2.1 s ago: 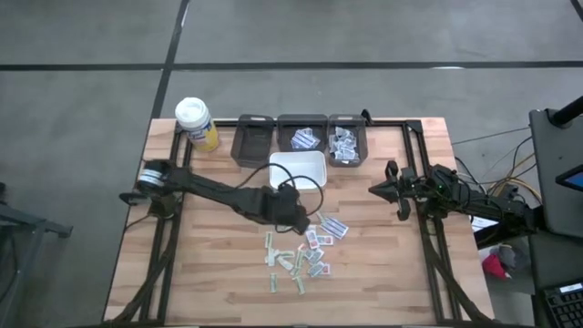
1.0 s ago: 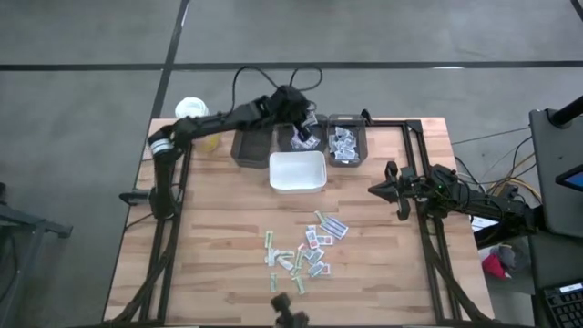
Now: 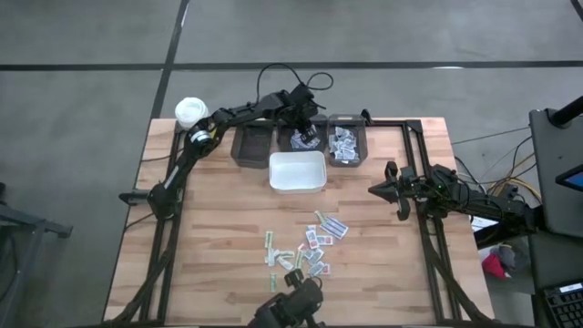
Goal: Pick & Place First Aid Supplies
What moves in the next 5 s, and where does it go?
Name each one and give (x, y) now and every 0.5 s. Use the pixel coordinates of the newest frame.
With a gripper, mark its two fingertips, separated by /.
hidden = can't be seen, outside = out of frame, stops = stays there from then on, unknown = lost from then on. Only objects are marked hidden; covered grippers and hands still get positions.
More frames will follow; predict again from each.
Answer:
blue-striped white packet: (334, 227) (334, 227) (334, 227) (334, 227) (334, 227) (334, 227) (334, 227) (334, 228) (335, 227) (342, 224) (333, 214)
robot's left gripper: (311, 124)/(311, 124) (310, 122)/(312, 126) (310, 117)/(314, 122) (332, 164)/(333, 173) (343, 200)/(342, 209) (342, 212)/(341, 221) (343, 215)/(342, 223) (340, 217)/(340, 225) (338, 226)/(338, 226) (349, 221)/(349, 221) (331, 210)/(331, 210)

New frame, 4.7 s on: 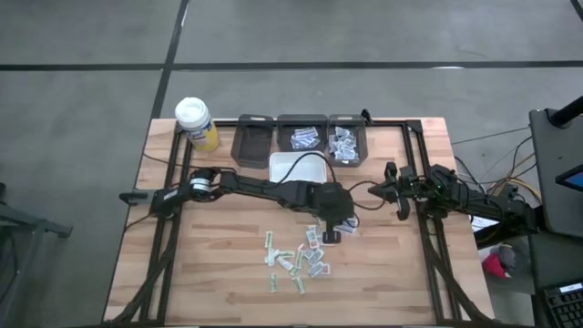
blue-striped white packet: (344, 223) (325, 209) (316, 162) (308, 136) (303, 135) (301, 139) stops
robot's left gripper: (346, 217)/(346, 217) (323, 195)/(323, 195) (311, 149)/(311, 149) (306, 118)/(306, 118) (301, 126)/(301, 126) (301, 124)/(303, 129) (304, 139)/(305, 145) (301, 192)/(304, 198) (275, 223)/(280, 226) (266, 233)/(271, 235) (271, 237)/(276, 239)

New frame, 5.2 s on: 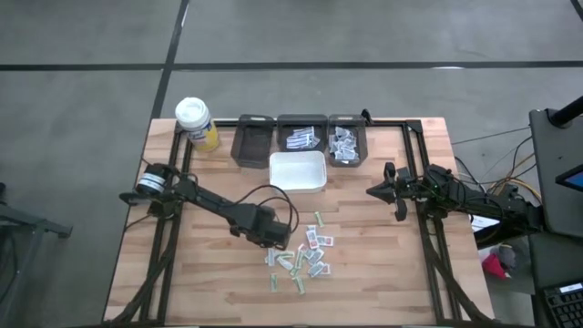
robot's left gripper: (267, 239)/(272, 241) (264, 240)/(269, 241) (265, 239)/(265, 239) (259, 197)/(259, 197) (243, 125)/(243, 125) (249, 133)/(249, 133) (253, 136)/(255, 137) (271, 156)/(275, 159) (278, 221)/(281, 226) (275, 244)/(278, 249) (273, 247)/(276, 252)

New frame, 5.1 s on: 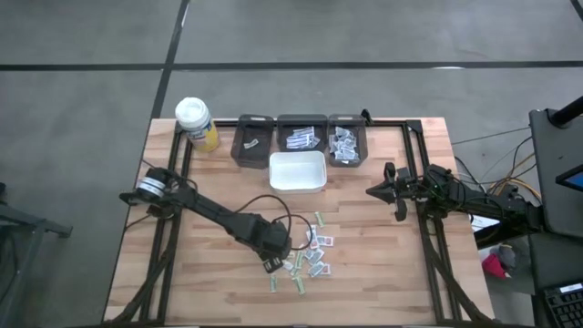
robot's left gripper: (273, 246)/(275, 252) (273, 248)/(274, 250) (274, 247)/(274, 247) (266, 184)/(266, 184) (251, 129)/(251, 129) (253, 138)/(253, 138) (256, 140)/(257, 141) (270, 145)/(274, 148) (284, 189)/(287, 192) (286, 219)/(289, 221) (292, 244)/(295, 247)

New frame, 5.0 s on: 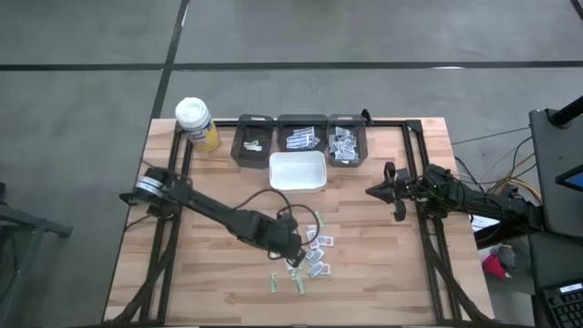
small white bandage: (273, 251) hidden hidden hidden hidden hidden hidden (259, 150) stops
robot's left gripper: (292, 244)/(295, 247) (281, 249)/(284, 252) (277, 248)/(281, 250) (276, 250)/(278, 251) (278, 228)/(278, 228) (258, 150)/(258, 150) (254, 136)/(254, 136) (259, 142)/(261, 143) (265, 152)/(270, 154) (276, 217)/(281, 219) (281, 263)/(286, 263)

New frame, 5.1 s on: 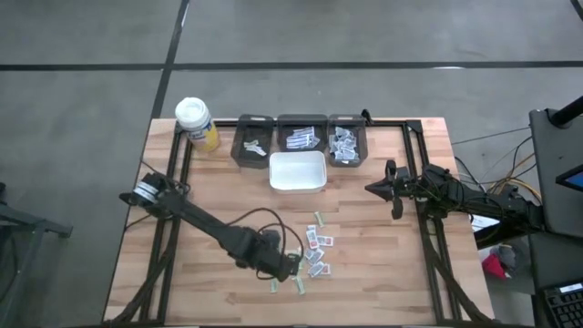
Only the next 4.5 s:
small green-and-white bandage: (273, 282) hidden hidden hidden hidden hidden hidden hidden (253, 148) hidden
robot's left gripper: (280, 268)/(285, 268) (273, 283)/(278, 283) (271, 285)/(275, 285) (273, 282)/(273, 282) (272, 257)/(272, 257) (261, 190)/(261, 190) (252, 129)/(252, 129) (253, 136)/(253, 136) (257, 140)/(260, 141) (275, 166)/(279, 170)

